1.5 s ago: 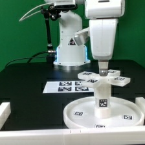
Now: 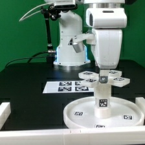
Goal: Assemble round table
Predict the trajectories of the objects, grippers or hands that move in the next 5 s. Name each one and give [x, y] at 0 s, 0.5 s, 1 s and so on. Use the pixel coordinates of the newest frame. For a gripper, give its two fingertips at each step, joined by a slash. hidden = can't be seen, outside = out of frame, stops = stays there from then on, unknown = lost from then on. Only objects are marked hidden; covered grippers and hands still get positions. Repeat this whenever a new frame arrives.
gripper: [103, 81]/[99, 74] [102, 81]/[99, 74] [102, 80]/[100, 75] [96, 79]/[104, 75] [95, 78]/[109, 75] [94, 77]/[111, 76] [94, 76]/[111, 76] [96, 75]/[110, 77] [97, 75]/[108, 77] [101, 75]/[105, 78] [101, 72]/[108, 75]

